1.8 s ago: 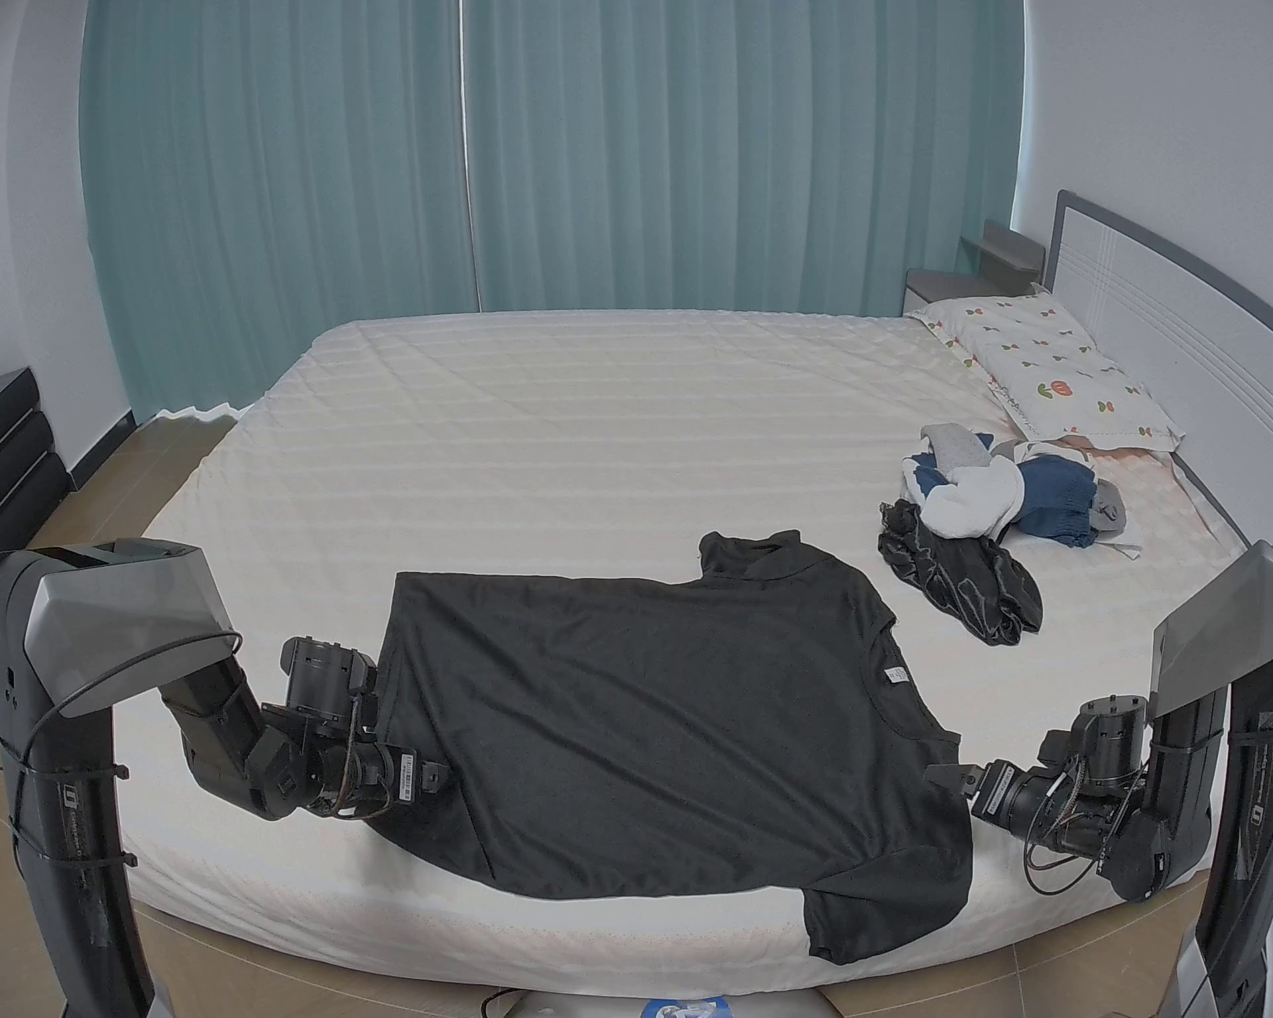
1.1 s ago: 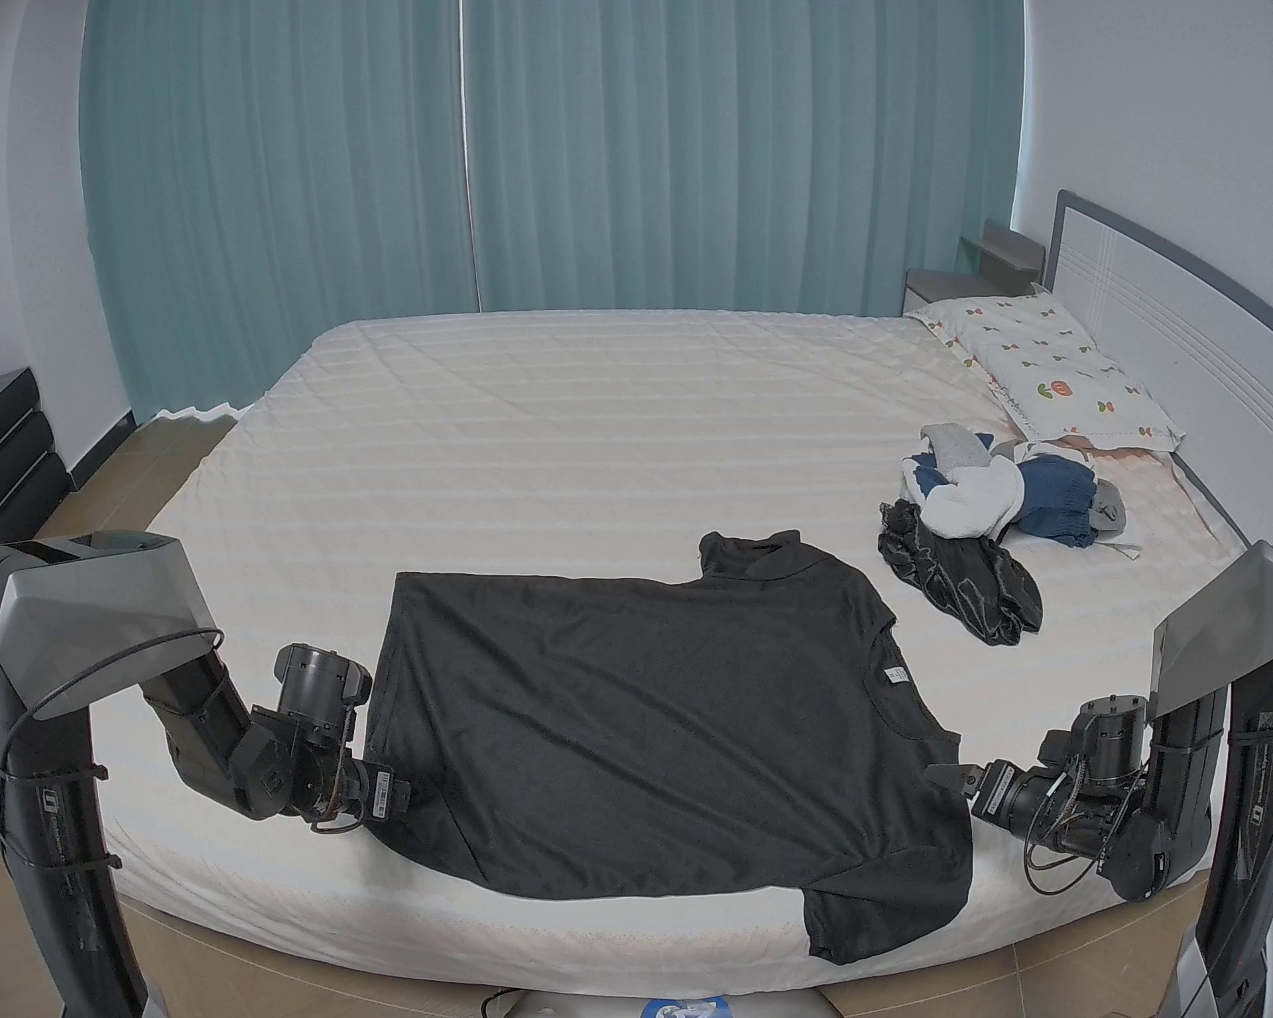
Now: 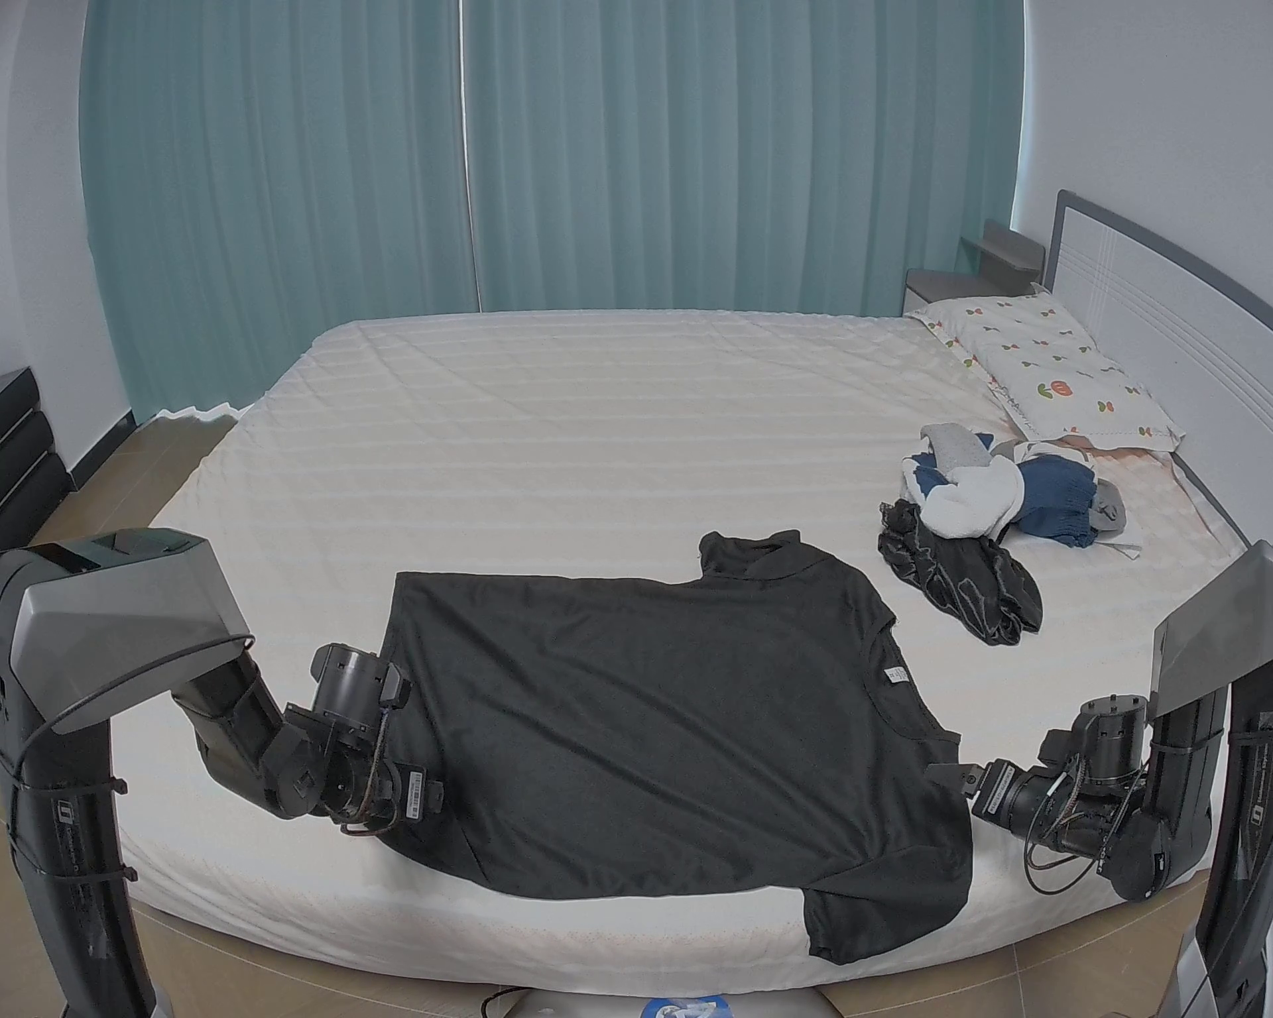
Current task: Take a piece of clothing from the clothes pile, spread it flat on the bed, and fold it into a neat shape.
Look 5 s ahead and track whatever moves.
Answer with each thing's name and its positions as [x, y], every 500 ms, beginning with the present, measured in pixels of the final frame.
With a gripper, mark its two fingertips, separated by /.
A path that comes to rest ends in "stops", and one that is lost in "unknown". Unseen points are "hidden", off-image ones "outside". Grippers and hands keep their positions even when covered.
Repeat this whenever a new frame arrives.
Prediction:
robot's left gripper: [349, 775]/[438, 792] [289, 821]/[378, 841] [242, 840]/[330, 857] [308, 831]/[385, 811] [320, 852]/[395, 833] [344, 877]/[384, 870] [359, 883]/[363, 882] [360, 886]/[364, 885] [354, 892]/[358, 891] [339, 871]/[343, 870] [323, 860]/[327, 859]
robot's right gripper: [932, 766]/[984, 797] [932, 767]/[984, 797] [930, 770]/[983, 800] [929, 772]/[982, 802] [927, 791]/[981, 819] [918, 817]/[975, 840] [898, 861]/[962, 871] [909, 869]/[945, 875] [949, 876]/[953, 876] [963, 839]/[967, 839] [975, 823]/[978, 823]

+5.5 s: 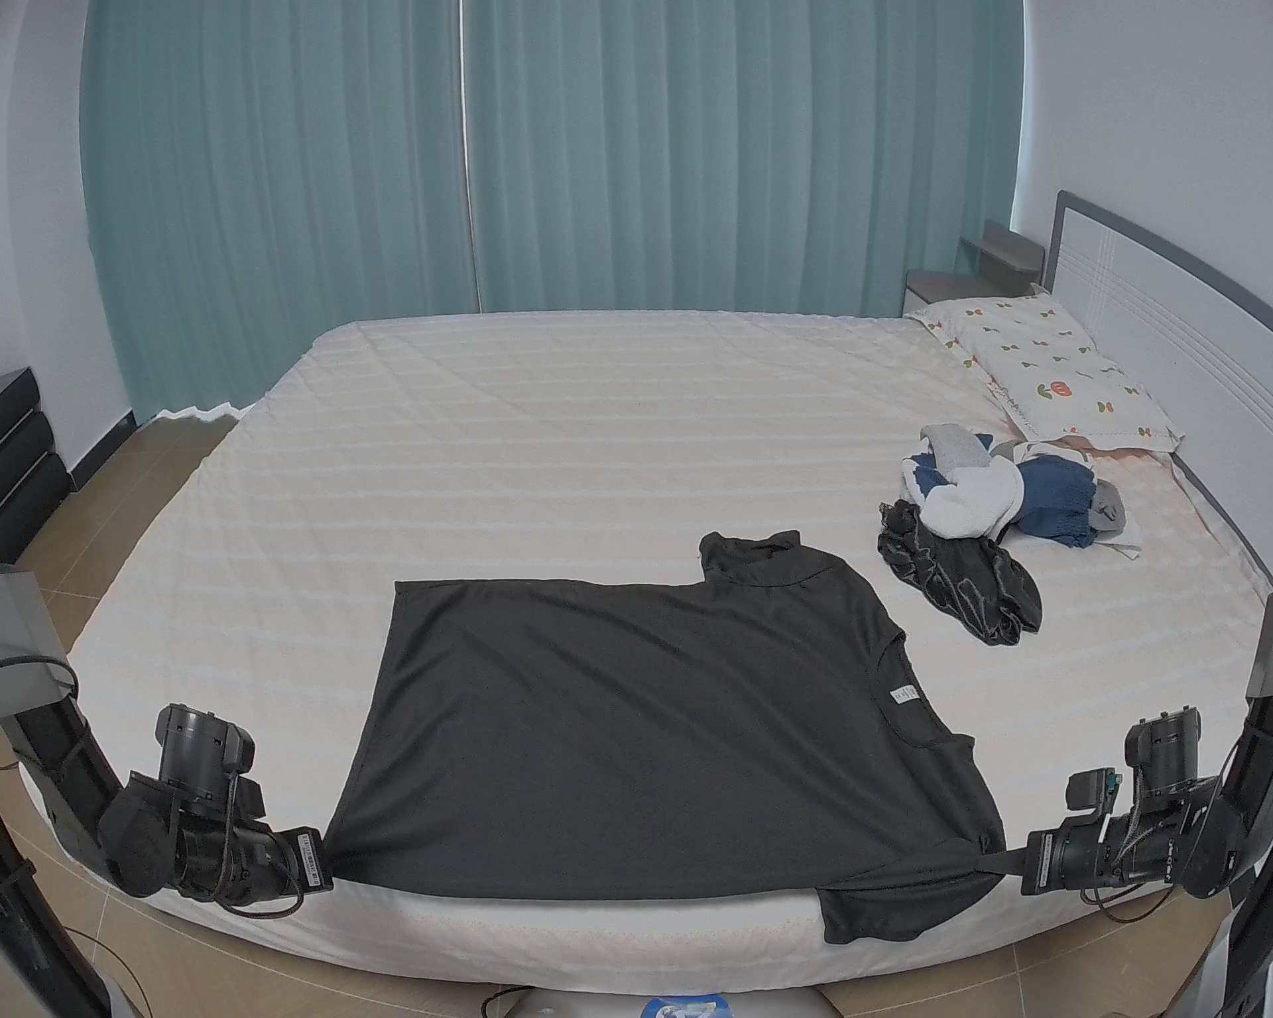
black T-shirt: [674, 742] [674, 748] [673, 751] [672, 754] [672, 777] [676, 788] [692, 781] [714, 770] [714, 773] stops
robot's left gripper: [324, 872]/[328, 871] [332, 881]/[336, 880] [305, 897]/[371, 887] [287, 848]/[362, 820] [287, 842]/[360, 813] [287, 844]/[361, 814] [288, 859]/[363, 831] [300, 880]/[378, 856] [305, 863]/[378, 829] stops
robot's right gripper: [982, 857]/[985, 856] [982, 869]/[986, 868] [947, 855]/[998, 848] [959, 788]/[1015, 799] [959, 786]/[1015, 799] [947, 776]/[1003, 792] [912, 715]/[972, 735] [904, 674]/[962, 699] [892, 630]/[950, 658] [875, 571]/[932, 600] [867, 564]/[920, 592]

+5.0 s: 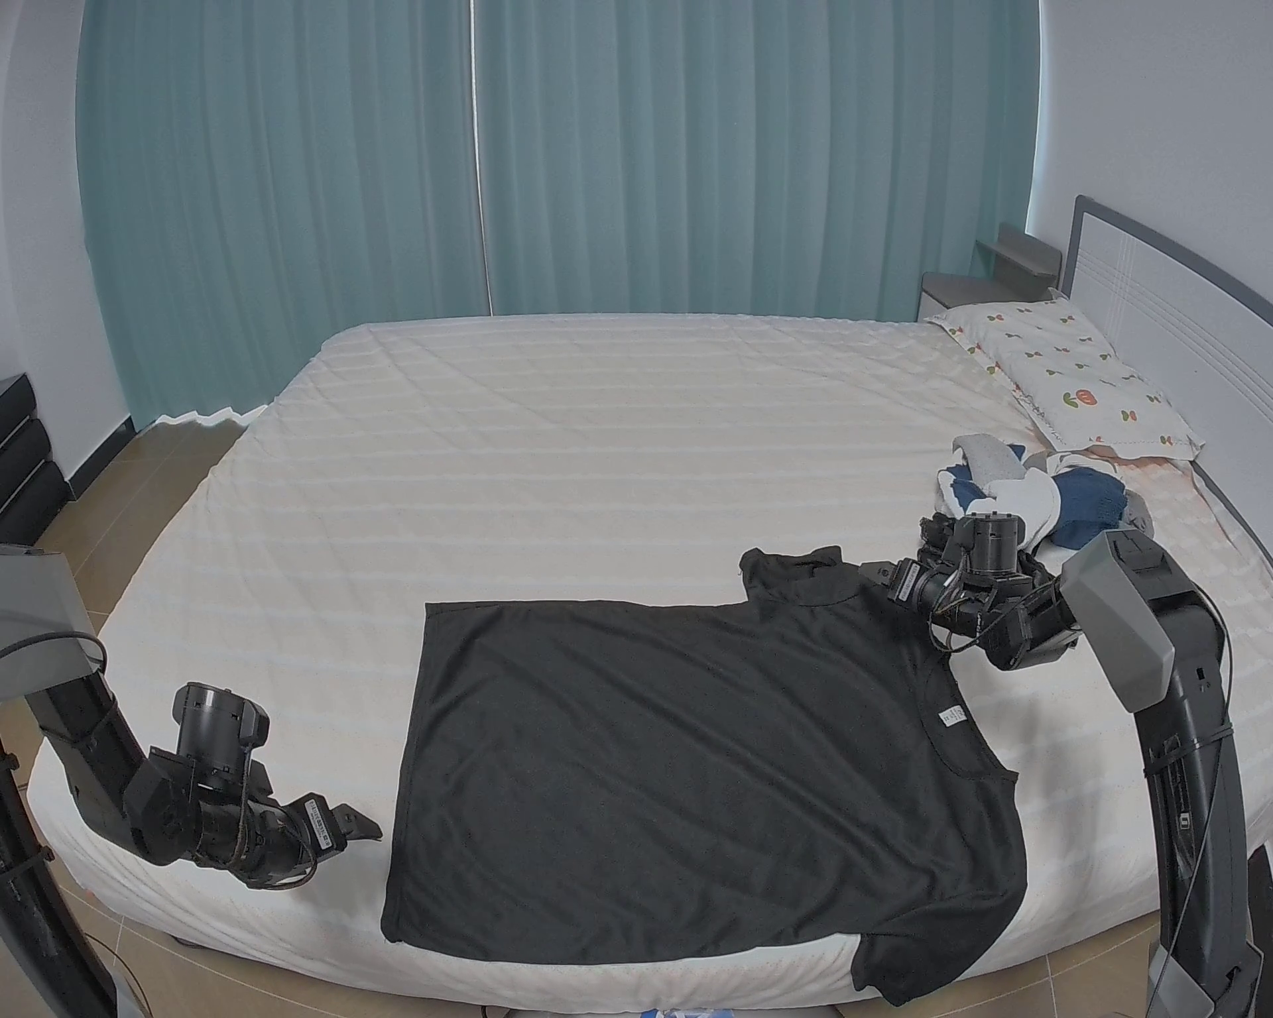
black T-shirt: [714, 781] [714, 781] [714, 781] [714, 781] [714, 781] [717, 777] [718, 776] [718, 777] [716, 757] [712, 718] [710, 706]
robot's left gripper: [306, 867]/[379, 832] [306, 867]/[379, 832] [306, 867]/[379, 832] [306, 866]/[379, 832] [306, 867]/[379, 832] [305, 868]/[379, 833] [305, 867]/[379, 832] [301, 854]/[375, 819] [307, 858]/[382, 824] [324, 894]/[400, 864] [355, 881]/[430, 852]
robot's right gripper: [867, 564]/[920, 592] [910, 556]/[912, 558] [889, 549]/[928, 575] [859, 558]/[907, 584] [858, 569]/[889, 584] [893, 557]/[896, 559] [883, 540]/[921, 561] [904, 535]/[954, 564] [932, 594]/[984, 625] [964, 733]/[1009, 779] [970, 767]/[1010, 819]

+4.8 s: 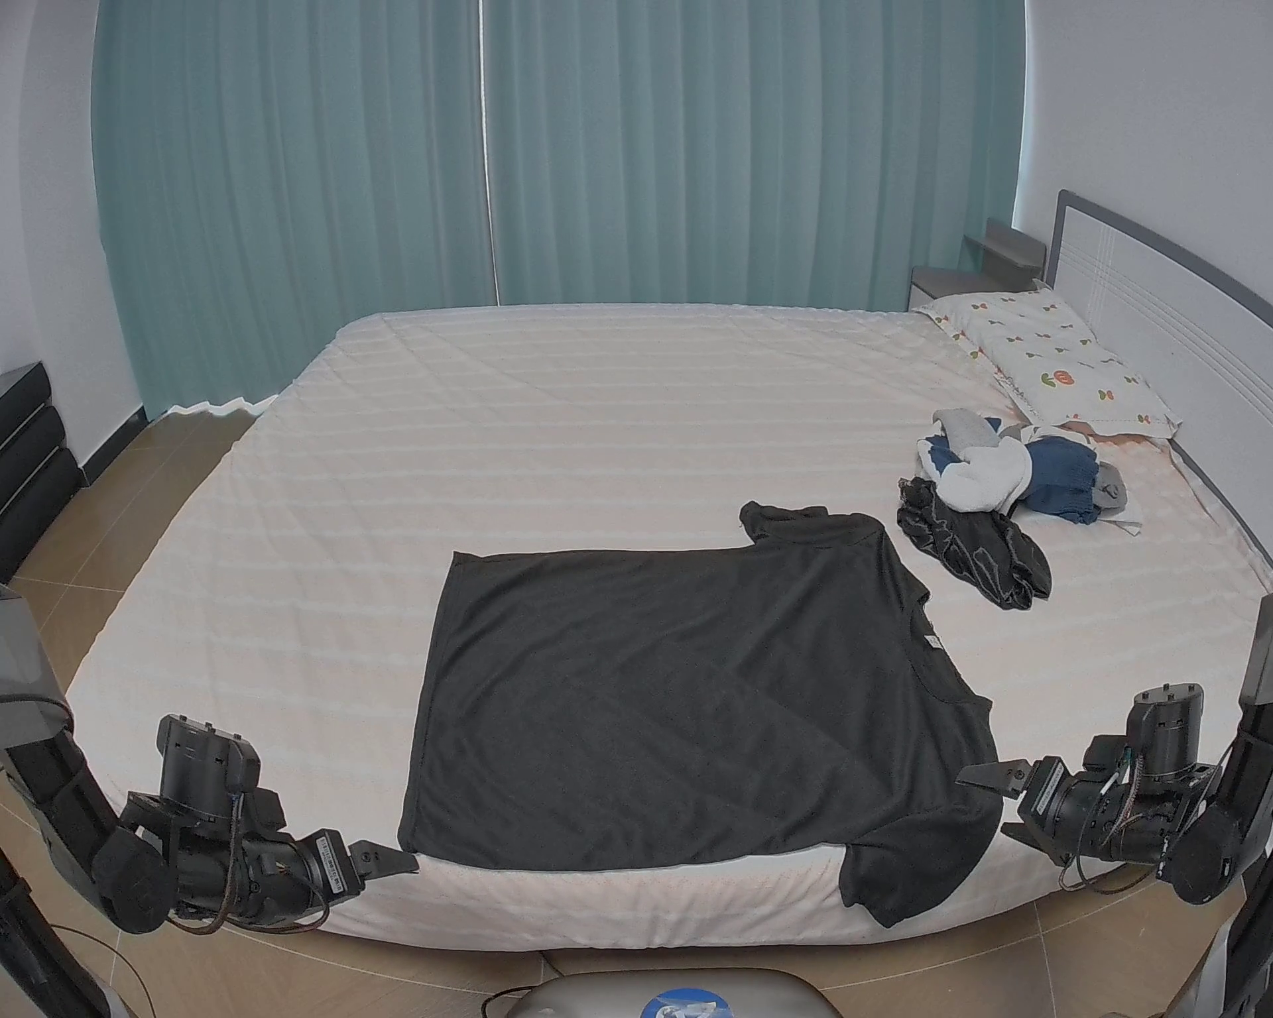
robot's left gripper: [341, 895]/[415, 864] [377, 851]/[454, 833] [396, 833]/[474, 823] [407, 829]/[485, 819] [437, 832]/[447, 831] [439, 821]/[443, 820] stops
robot's right gripper: [966, 771]/[1007, 821] [973, 764]/[1012, 816] [974, 763]/[1013, 815] [972, 766]/[1012, 818] [962, 780]/[1004, 829] [957, 794]/[1009, 822] [961, 779]/[1010, 807] [982, 738]/[985, 739] [961, 702]/[1001, 726] [977, 770]/[1021, 781] [934, 809]/[981, 806]

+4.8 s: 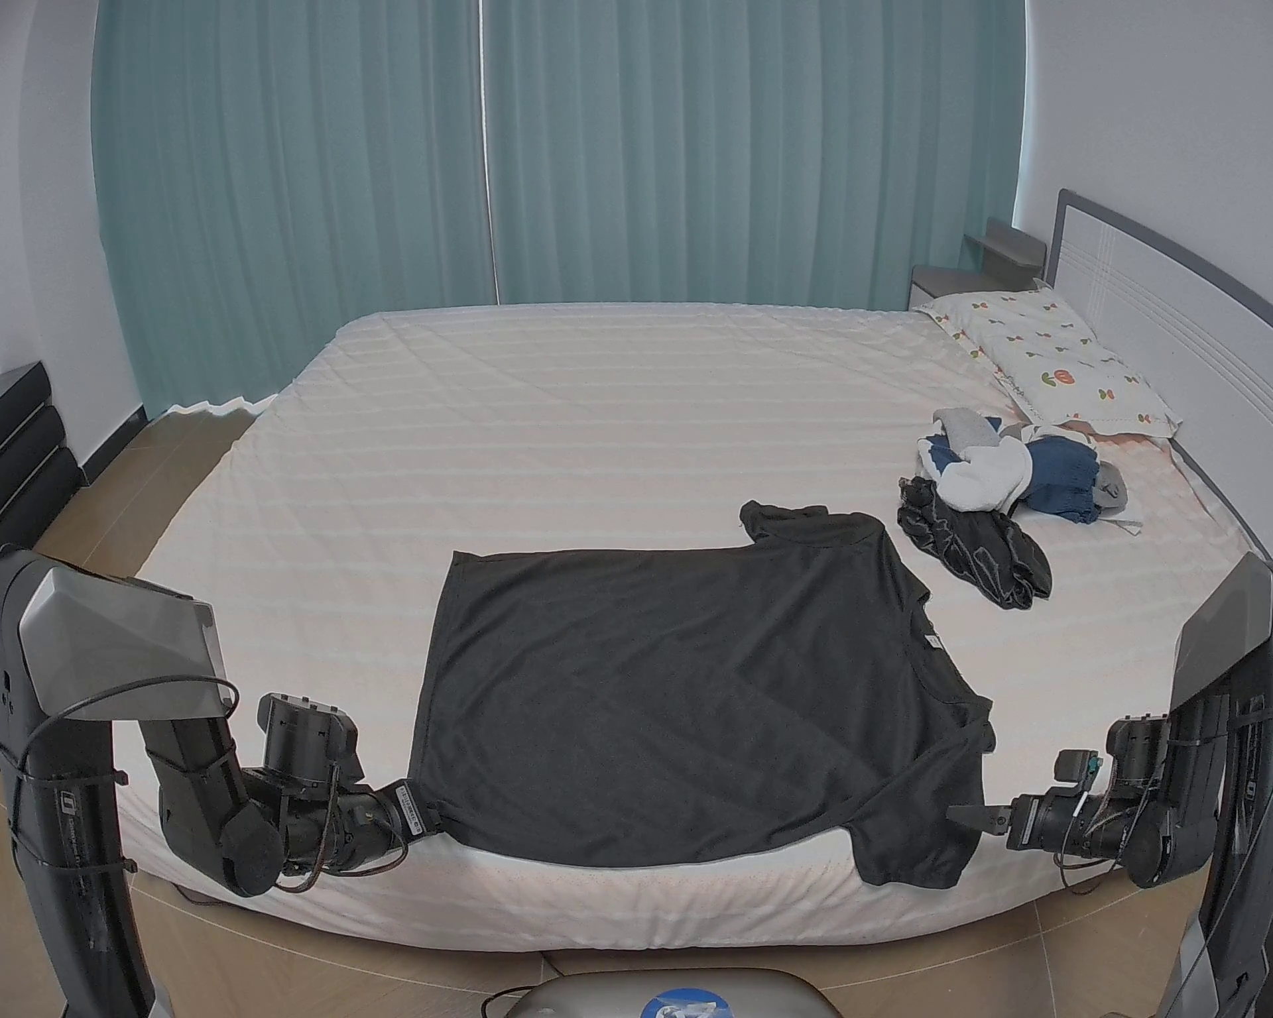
black T-shirt: [710, 700] [714, 701] [717, 702] [718, 721] [717, 744] [716, 767] [716, 763] [716, 738] [714, 726] stops
robot's left gripper: [435, 818]/[439, 816] [435, 818]/[439, 816] [434, 818]/[438, 817] [403, 831]/[408, 830] [388, 885]/[393, 885] [373, 926]/[378, 927] [379, 892]/[384, 892] [371, 818]/[376, 817] [359, 798]/[363, 796] [370, 779]/[374, 777] [384, 759]/[388, 756]
robot's right gripper: [953, 806]/[999, 806] [929, 812]/[971, 809] [983, 831]/[986, 831] [999, 861]/[1001, 860] [1006, 886]/[1009, 886] [1011, 910]/[1014, 910] [1018, 880]/[1020, 879] [1015, 827]/[1017, 827] [1021, 790]/[1023, 790] [1020, 766]/[1022, 766] [1001, 738]/[1004, 738]

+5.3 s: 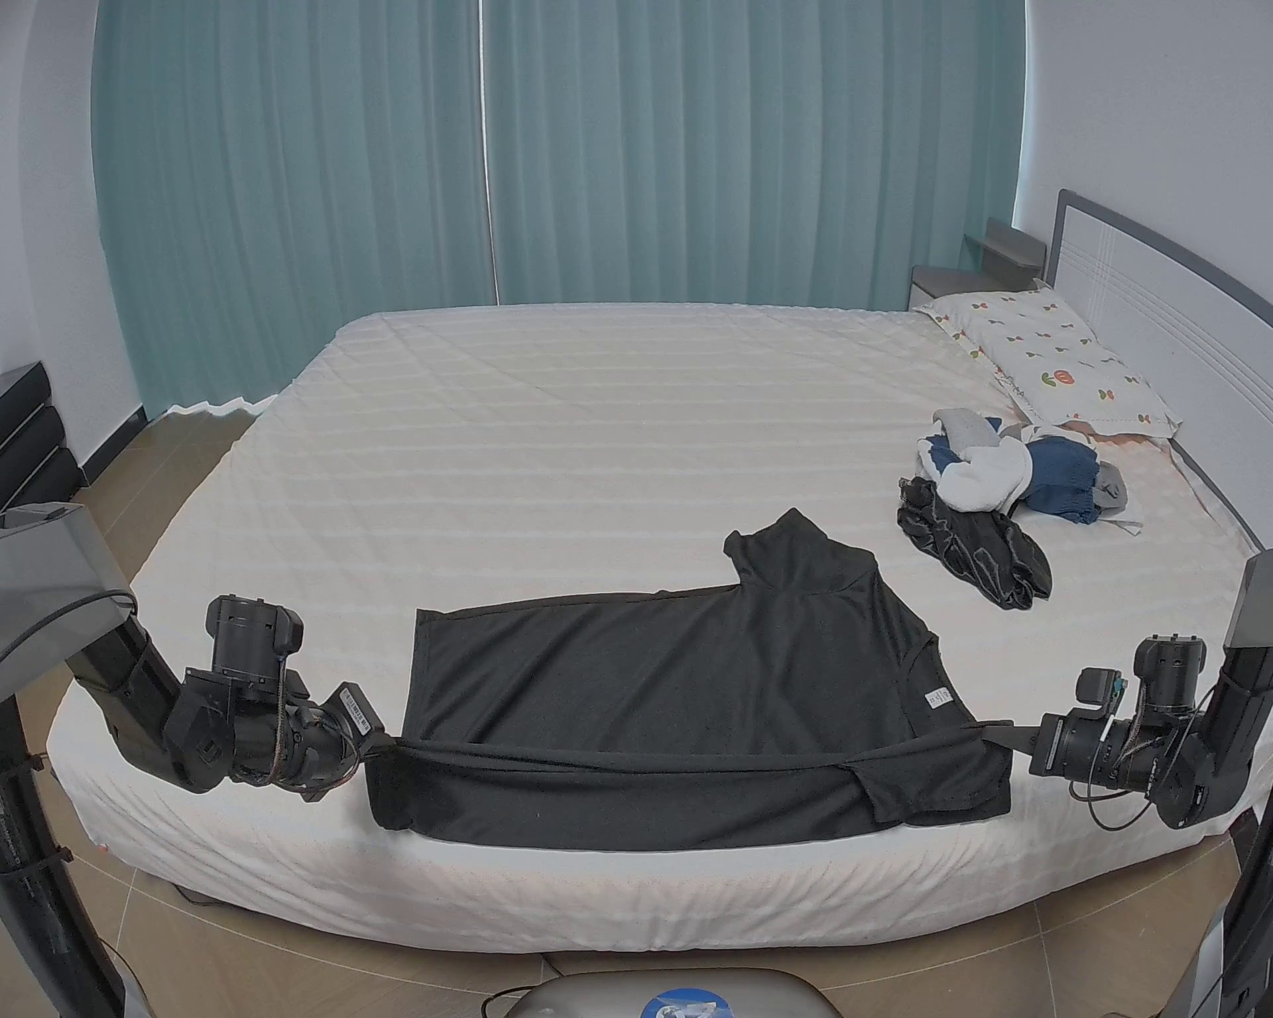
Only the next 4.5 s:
black T-shirt: [706, 722] [706, 722] [706, 722] [706, 722] [708, 736] [710, 755] [712, 770] stops
robot's left gripper: [389, 744]/[392, 741] [402, 744]/[406, 740] [404, 747]/[408, 743] [378, 774]/[437, 717] [361, 765]/[416, 703] stops
robot's right gripper: [989, 726]/[991, 727] [978, 727]/[980, 728] [971, 728]/[973, 728] [954, 695]/[999, 713] [1003, 700]/[1043, 728] [1007, 728]/[1049, 757] [997, 732]/[1039, 760] [983, 735]/[1027, 760] stops

